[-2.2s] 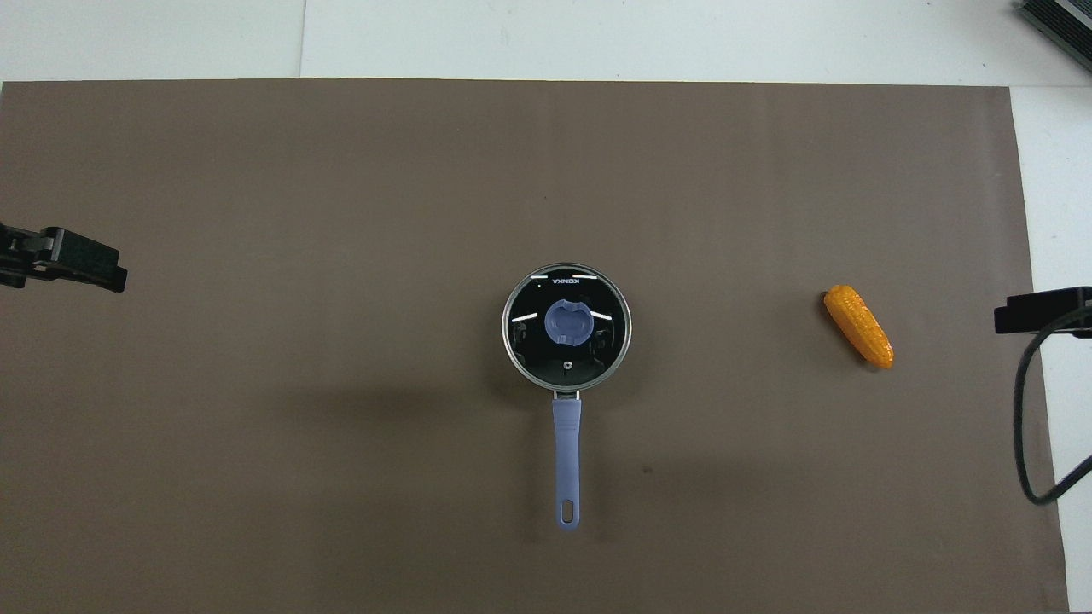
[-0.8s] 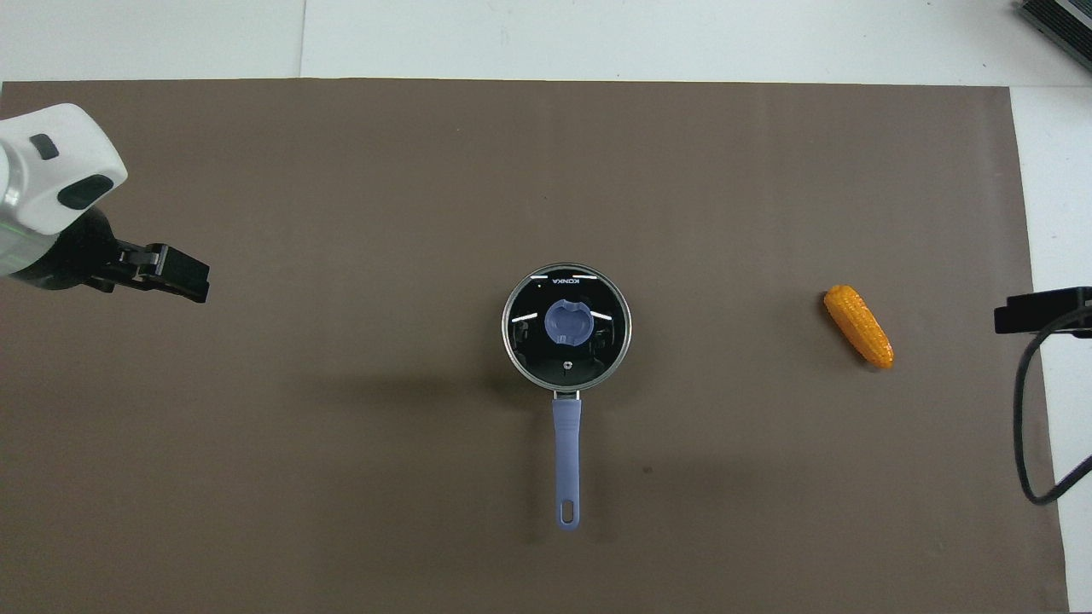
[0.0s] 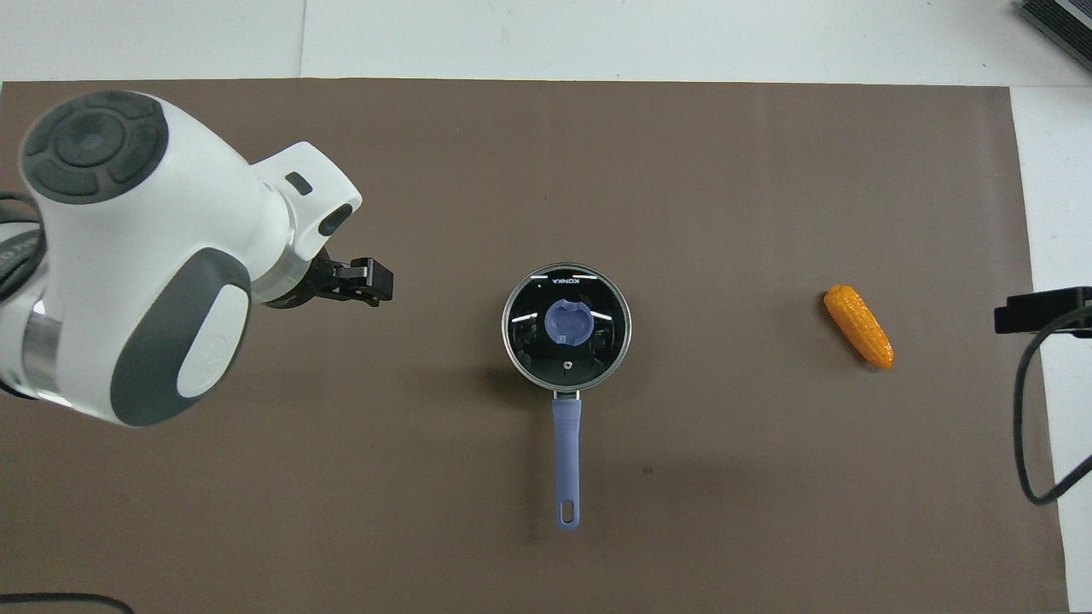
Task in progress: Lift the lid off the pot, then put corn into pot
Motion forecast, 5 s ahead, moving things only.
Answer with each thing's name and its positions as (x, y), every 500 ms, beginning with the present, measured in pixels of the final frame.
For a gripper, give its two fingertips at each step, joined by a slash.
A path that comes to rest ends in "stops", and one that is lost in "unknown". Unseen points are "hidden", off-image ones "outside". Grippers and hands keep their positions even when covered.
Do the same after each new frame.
glass lid with blue knob: (567, 326) (567, 326) (567, 326) (567, 326) (567, 326) (567, 326) (567, 326) (570, 322) (550, 311) (467, 287) (378, 270)
robot's left gripper: (371, 295)/(290, 295) (471, 296)/(398, 303) (548, 294)/(480, 308) (599, 297)/(536, 315) (593, 296)/(528, 311) (594, 306)/(531, 320) (588, 313)/(542, 323) (583, 317)/(554, 323) (564, 298)/(532, 305) (475, 271)/(443, 272) (390, 263)/(359, 259)

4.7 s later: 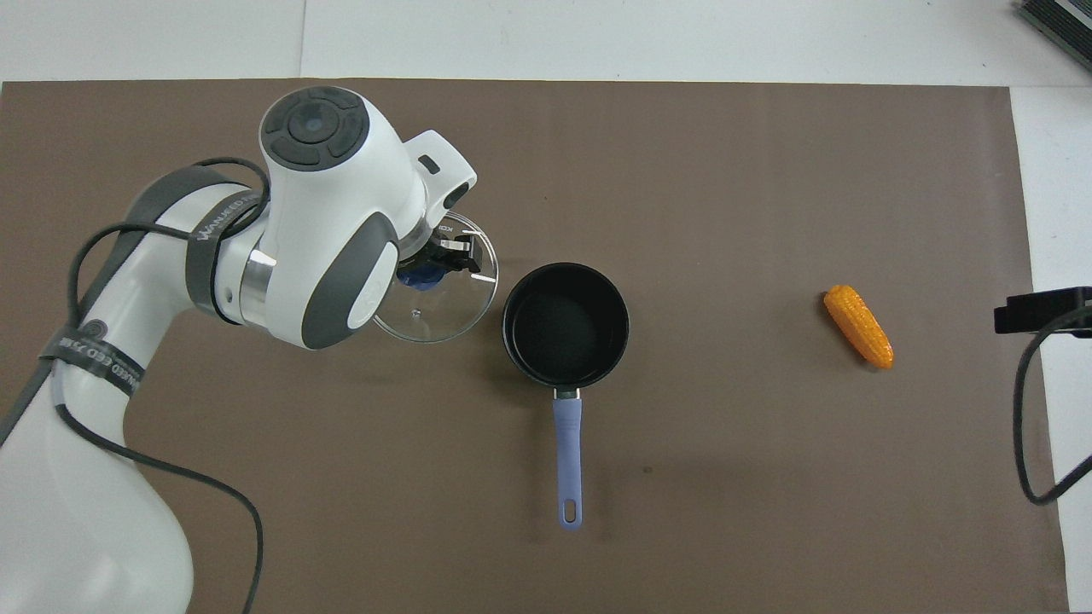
glass lid with blue knob: (433, 278) (352, 268) (272, 278) (212, 320) (173, 361) (169, 379) stops
yellow corn cob: (858, 326) (858, 326) (858, 326) (858, 326) (858, 326) (858, 326) (858, 326) (858, 326) (869, 314) (875, 288) (787, 280)
robot's left gripper: (447, 268)/(415, 268) (367, 262)/(337, 256) (287, 272)/(260, 262) (215, 314)/(191, 301) (181, 367)/(159, 352) (176, 388)/(145, 366) (162, 354)/(107, 326) (193, 299)/(125, 290) (200, 275)/(122, 278) (149, 276)/(60, 280) (115, 298)/(20, 299)
robot's right gripper: outside/(1007, 320) outside/(1007, 320) outside/(1006, 320) outside/(1001, 330) (995, 270)/(920, 300) (903, 261)/(853, 295) (881, 284)/(838, 321) (868, 300)/(835, 329) (867, 300)/(850, 314) (886, 269)/(860, 277) (808, 250)/(778, 255)

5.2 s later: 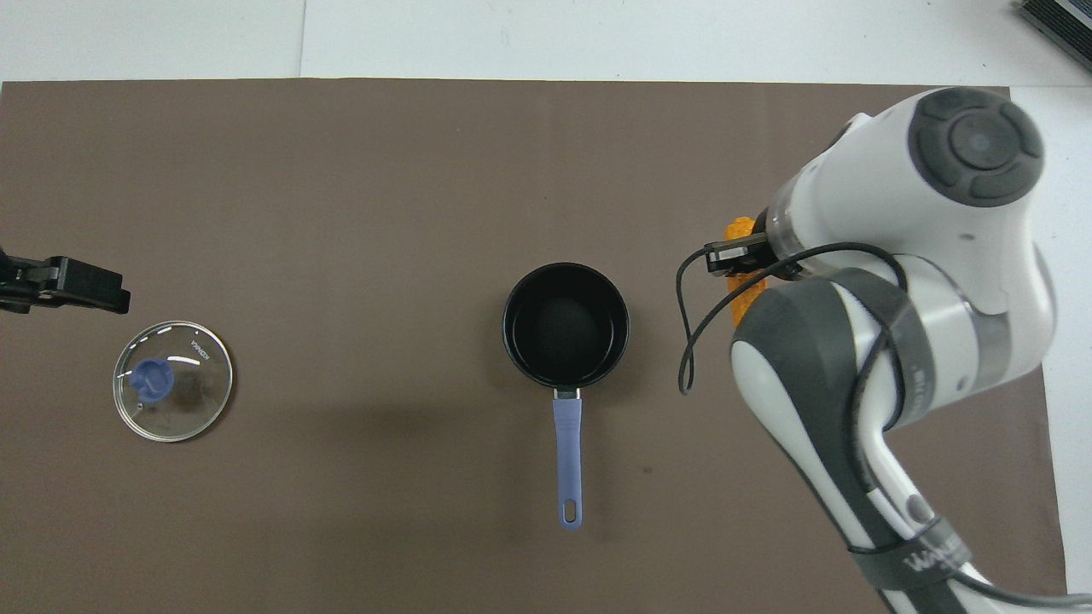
yellow corn cob: (749, 281) (638, 300) (575, 315) (564, 324) stops
robot's right gripper: (763, 261)/(733, 265) (633, 281)/(605, 282) (580, 296)/(554, 297) (575, 308)/(551, 309) (578, 313)/(552, 314) (599, 305)/(537, 307) (705, 250)/(632, 242) (878, 258)/(790, 253) (1012, 300)/(915, 298) outside/(987, 330) (1090, 329)/(985, 333)

